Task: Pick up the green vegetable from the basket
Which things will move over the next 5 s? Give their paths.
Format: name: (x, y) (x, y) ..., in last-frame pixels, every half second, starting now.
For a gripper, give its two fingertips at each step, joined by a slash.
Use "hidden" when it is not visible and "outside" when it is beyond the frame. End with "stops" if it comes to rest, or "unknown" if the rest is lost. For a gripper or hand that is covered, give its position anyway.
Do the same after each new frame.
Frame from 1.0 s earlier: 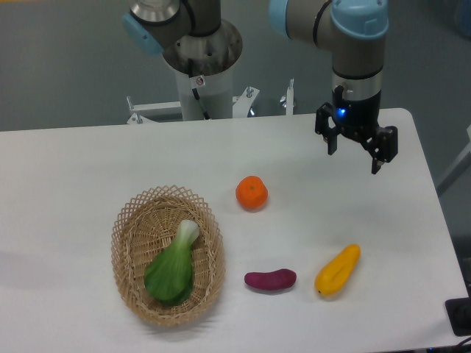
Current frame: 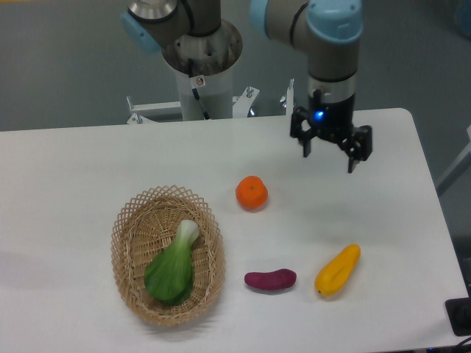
green bok choy: (171, 265) (171, 265) (171, 265) (171, 265) (171, 265) (171, 266) (171, 268) (187, 268) (249, 245) (288, 230) (322, 218)
gripper: (351, 167)/(310, 154) (285, 207)/(242, 198) (230, 223)/(192, 211) (205, 235)/(170, 219) (203, 239)/(169, 224) (198, 240)/(177, 231) (196, 240)/(180, 233) (206, 240)/(189, 233) (266, 219)/(248, 211) (355, 184)/(336, 176) (379, 179)/(361, 171)

